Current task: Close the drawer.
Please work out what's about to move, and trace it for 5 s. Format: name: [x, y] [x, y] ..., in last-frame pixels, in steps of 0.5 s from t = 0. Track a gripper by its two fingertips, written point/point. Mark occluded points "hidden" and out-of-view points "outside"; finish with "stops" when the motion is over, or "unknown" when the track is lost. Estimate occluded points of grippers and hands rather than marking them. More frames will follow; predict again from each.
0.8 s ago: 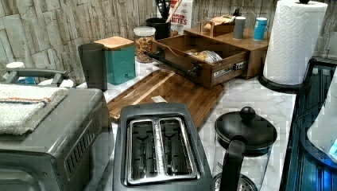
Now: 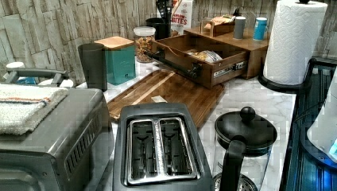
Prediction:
wooden drawer with black handle: [199, 58] [199, 58] [199, 58] [199, 58] [199, 58] [199, 58] [199, 58] [208, 55] [221, 50] [230, 48] [231, 47]
black robot gripper: [164, 20]/[166, 20] [159, 33]/[161, 33] [153, 42]/[155, 42] [150, 52]/[153, 52] [152, 64]/[154, 64] [152, 72]/[155, 72] [158, 70]/[161, 70] [169, 66]/[172, 66] [186, 60]/[188, 60] [197, 56]/[200, 56] [199, 56]/[202, 56]

